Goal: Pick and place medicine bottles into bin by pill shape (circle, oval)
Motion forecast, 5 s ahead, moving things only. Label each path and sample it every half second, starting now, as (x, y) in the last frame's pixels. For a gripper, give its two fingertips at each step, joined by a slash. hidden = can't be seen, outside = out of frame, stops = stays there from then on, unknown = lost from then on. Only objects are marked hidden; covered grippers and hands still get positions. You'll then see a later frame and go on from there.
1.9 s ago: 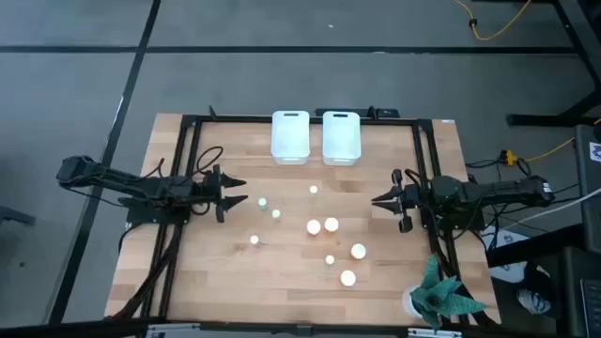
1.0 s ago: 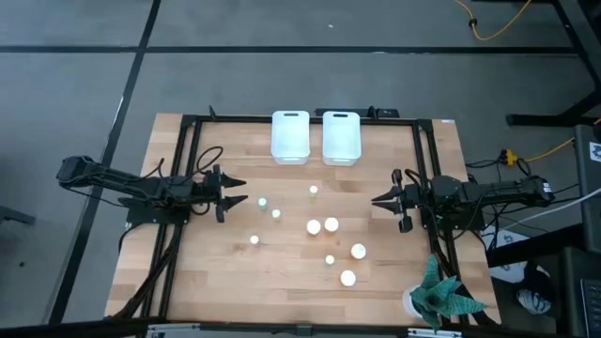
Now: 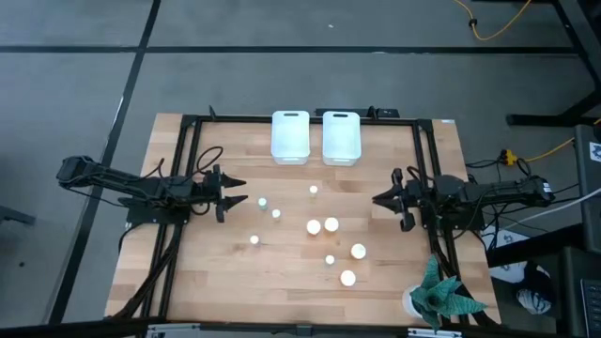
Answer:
small teal medicine bottle: (262, 204) (262, 204) (262, 204) (262, 204) (262, 204) (262, 204) (262, 204) (270, 181) (279, 158) (285, 140) hidden
robot's left gripper: (247, 184)/(249, 196) (247, 184)/(249, 196) (247, 183)/(249, 196) (247, 183)/(249, 196) (246, 178)/(249, 191) (249, 189)/(252, 201) (253, 199)/(256, 211) (262, 193)/(265, 205) (267, 194)/(268, 199) (291, 126)/(294, 130) (296, 125)/(298, 129)
robot's right gripper: (373, 201)/(373, 199) (373, 199)/(373, 197) (374, 202)/(373, 198) (375, 205)/(372, 195) (374, 203)/(372, 193) (373, 195)/(372, 185) stops

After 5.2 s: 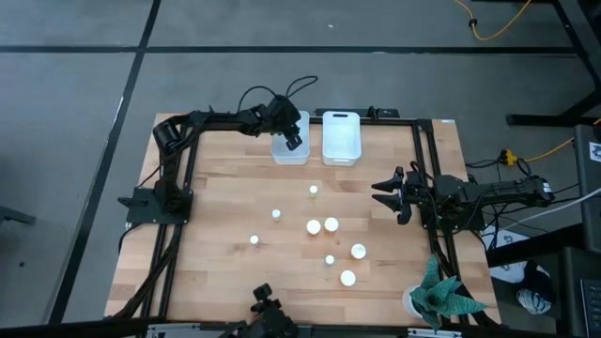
robot's left gripper: (297, 125)/(299, 129) (296, 123)/(300, 131) (298, 121)/(303, 129) (261, 167)/(262, 178) (234, 217)/(234, 228) (251, 231)/(250, 243) (260, 235)/(258, 246) (263, 225)/(263, 230) (285, 141)/(285, 147) (287, 128)/(288, 133) (287, 129)/(288, 133)

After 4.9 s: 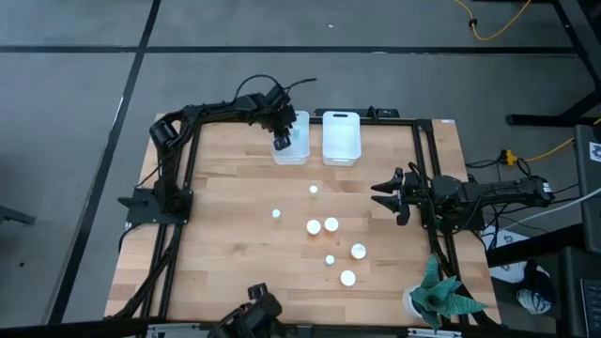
robot's left gripper: (288, 130)/(289, 134) (286, 128)/(287, 132) (286, 127)/(288, 133) (286, 128)/(288, 134) (287, 128)/(289, 134) (287, 126)/(290, 132) (286, 130)/(289, 136) (283, 128)/(288, 136) (284, 124)/(290, 133) (249, 176)/(251, 187) (264, 206)/(263, 217)

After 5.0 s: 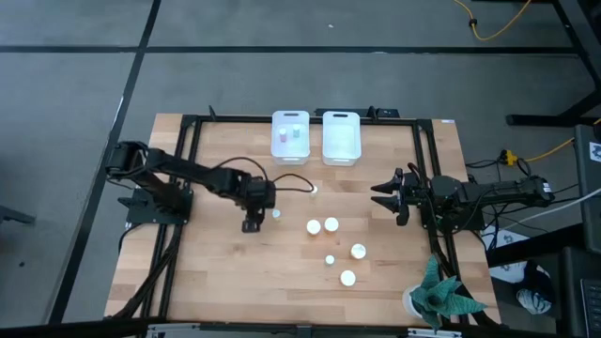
small yellow medicine bottle: (276, 215) (276, 215) (276, 215) (285, 201) (293, 186) hidden hidden hidden hidden (300, 144) (300, 144)
robot's left gripper: (264, 206)/(263, 217) (279, 207)/(278, 219) (279, 208)/(278, 220) (281, 209)/(280, 220) (287, 205)/(287, 210) (304, 133)/(305, 137) (301, 139)/(303, 142) (302, 140)/(303, 144) (302, 138)/(305, 145) (303, 133)/(306, 141) (277, 177)/(276, 185)

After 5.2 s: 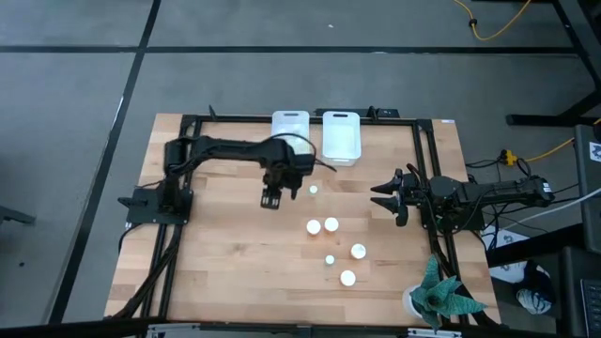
small cream medicine bottle: (313, 191) (313, 191) (313, 191) (313, 191) (313, 191) (313, 191) (313, 191) (313, 184) (301, 153) (289, 137) (292, 142)
robot's left gripper: (273, 187)/(271, 195) (283, 183)/(284, 191) (298, 188)/(299, 197) (305, 186)/(304, 198) (312, 183)/(312, 196) (316, 183)/(316, 197) (318, 184)/(317, 197) (318, 186)/(318, 193) (298, 139)/(300, 145) (289, 136)/(291, 141) (294, 141)/(295, 146)

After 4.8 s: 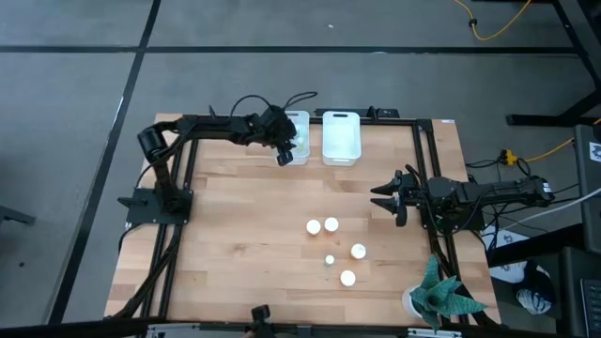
robot's left gripper: (294, 141)/(296, 146) (293, 141)/(295, 146) (292, 139)/(295, 148) (293, 132)/(296, 140) (275, 173)/(275, 183) (267, 184)/(266, 195) stops
robot's right gripper: (371, 200)/(371, 191) (371, 200)/(371, 191) (371, 200)/(371, 191) (371, 200)/(371, 191) (371, 200)/(371, 191) (375, 195)/(373, 185) (370, 196)/(370, 185) (356, 203)/(358, 188) (349, 218)/(349, 204) (343, 229)/(343, 215) (333, 234)/(331, 220)

